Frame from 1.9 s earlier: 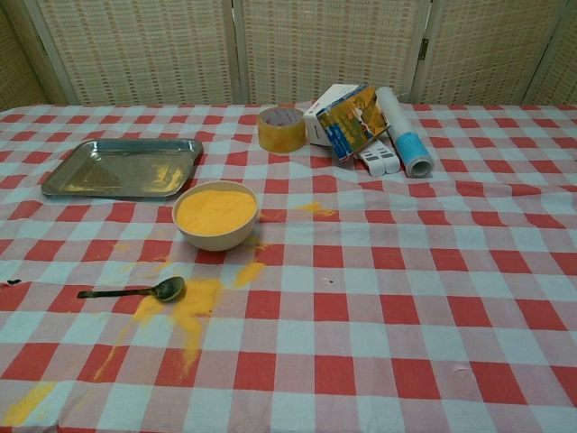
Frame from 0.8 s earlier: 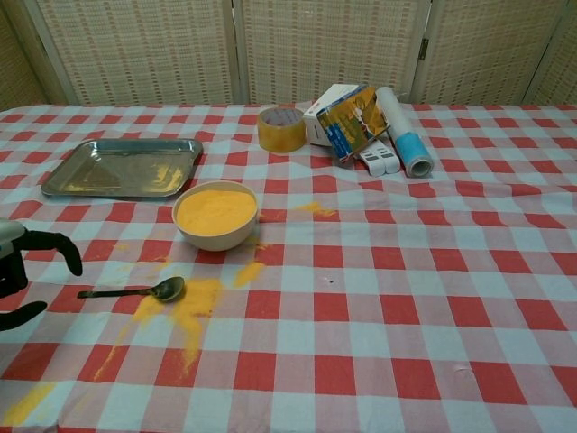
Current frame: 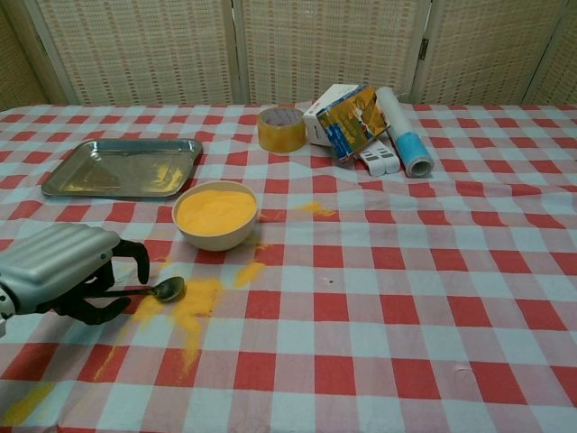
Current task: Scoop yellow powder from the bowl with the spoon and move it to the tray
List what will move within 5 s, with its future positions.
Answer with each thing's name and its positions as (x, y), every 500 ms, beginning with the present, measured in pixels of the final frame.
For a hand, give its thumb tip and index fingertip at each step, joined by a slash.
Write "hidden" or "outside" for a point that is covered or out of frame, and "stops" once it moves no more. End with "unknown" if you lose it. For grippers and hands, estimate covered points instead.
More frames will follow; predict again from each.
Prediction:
metal spoon: (137, 290) (136, 292) (134, 293) (129, 286) (107, 215) (149, 186) (187, 189) (194, 203) stops
left robot hand: (129, 300)/(143, 282) (141, 300)/(147, 289) (144, 296)/(146, 290) (138, 290)/(141, 283) (116, 220)/(119, 212) (155, 191)/(158, 183) (191, 192)/(195, 185) (199, 200)/(207, 188) (183, 186)/(192, 174) (164, 212)/(189, 164) (141, 219)/(163, 185)

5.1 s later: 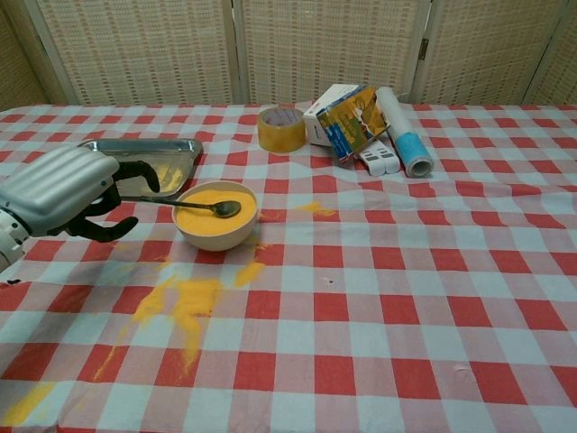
metal spoon: (194, 206) (194, 206) (194, 206) (194, 206) (193, 206) (192, 207) (190, 209) (189, 210) (186, 215) (190, 205) (191, 186)
left robot hand: (136, 219)/(157, 190) (148, 214)/(165, 193) (154, 208)/(168, 191) (150, 209)/(162, 196) (149, 209)/(159, 198) (148, 206)/(156, 198) (146, 205)/(154, 198) (146, 205)/(151, 199) (145, 205)/(149, 200) (150, 194)/(154, 189) (151, 178)/(155, 173)

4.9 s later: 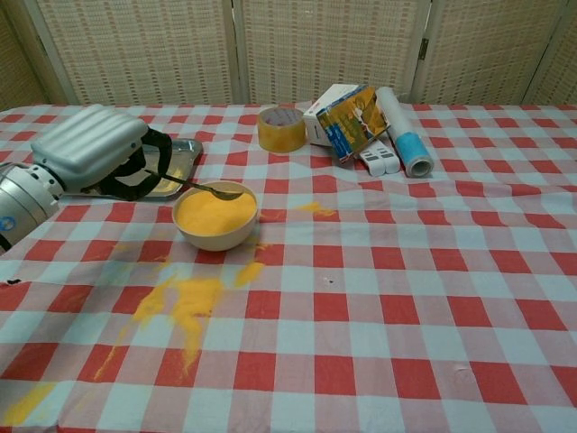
metal spoon: (197, 186) (168, 187) (160, 195) (154, 204) (168, 194) (176, 180) (176, 201) (173, 209) (180, 198) (191, 181) (191, 180)
left robot hand: (157, 178)/(161, 173) (125, 179)/(132, 173) (114, 179)/(122, 173) (107, 189)/(115, 185) (123, 180)/(131, 175) (130, 170)/(138, 165) (130, 189)/(138, 183) (127, 198)/(135, 193) (137, 185)/(145, 179) (145, 171)/(153, 166) (147, 171)/(155, 166)

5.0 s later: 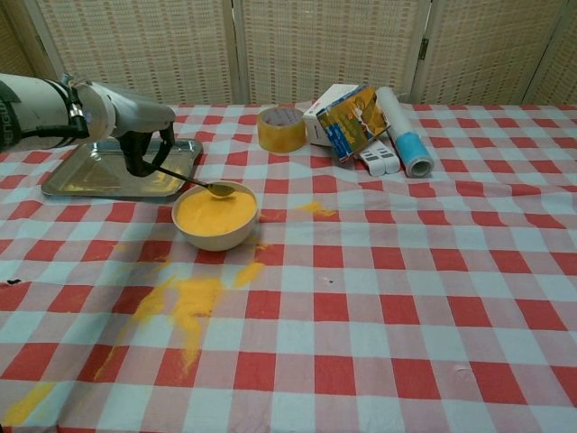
metal spoon: (191, 180) (184, 197) (188, 180) (178, 184) (175, 199) (179, 195) (174, 218) (176, 192) (172, 167) (155, 134) (131, 127)
left robot hand: (147, 171)/(155, 166) (138, 189)/(146, 184) (141, 171)/(150, 166) (134, 179)/(142, 172) (130, 194)/(139, 187) (131, 188)/(140, 182) (128, 215)/(138, 208) (133, 191)/(142, 185) (129, 169)/(137, 164) (113, 139)/(122, 134) (91, 134)/(97, 130)

